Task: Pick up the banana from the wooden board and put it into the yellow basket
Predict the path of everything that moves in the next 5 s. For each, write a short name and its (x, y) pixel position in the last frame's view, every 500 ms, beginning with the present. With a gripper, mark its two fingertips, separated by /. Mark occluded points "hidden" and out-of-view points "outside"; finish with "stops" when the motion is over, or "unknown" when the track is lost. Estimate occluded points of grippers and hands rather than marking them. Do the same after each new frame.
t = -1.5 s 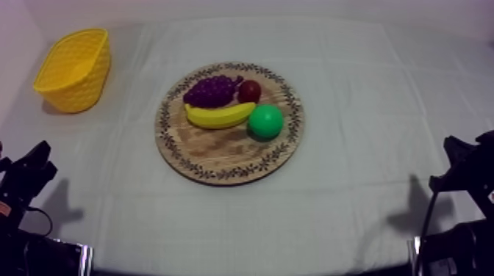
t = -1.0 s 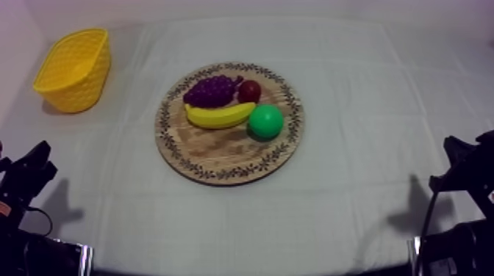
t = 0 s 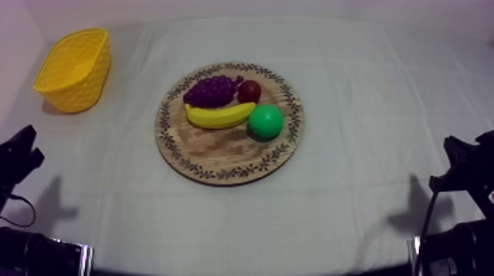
robot's left gripper: (32, 129)/(32, 129) (6, 45)/(7, 45) outside outside outside (180, 48)/(180, 48) (208, 54)/(208, 54) (212, 50)/(218, 65) (210, 52)/(219, 88) (211, 75)/(216, 110) (220, 95)/(223, 127)

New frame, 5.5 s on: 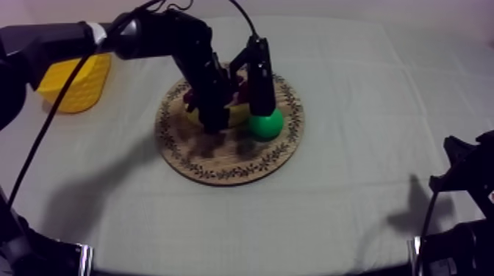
yellow banana: (220, 116) (219, 110) (219, 103) (212, 81) (167, 23) (104, 12) (41, 19) (52, 36) hidden hidden hidden
red cherry: (249, 92) (251, 91) (253, 90) (255, 90) (253, 97) (246, 103) (244, 100) (245, 96) stops
robot's left gripper: (222, 99)/(226, 127) (223, 106)/(228, 132) (226, 116)/(228, 130) (218, 85)/(221, 101) (180, 21)/(186, 37) (100, 6)/(110, 16) (44, 17)/(54, 22) (41, 29)/(56, 34) (38, 29)/(58, 34) (48, 20)/(67, 28) (71, 13)/(77, 16)

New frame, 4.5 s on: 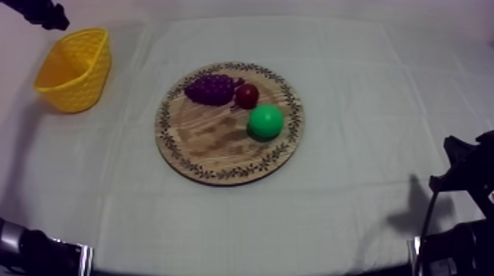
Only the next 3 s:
robot's left gripper: (48, 20)/(67, 28) (71, 13)/(77, 16) (83, 16)/(89, 19) (46, 48)/(48, 49) (39, 108)/(39, 108) (50, 142)/(51, 142) (45, 151)/(46, 151)

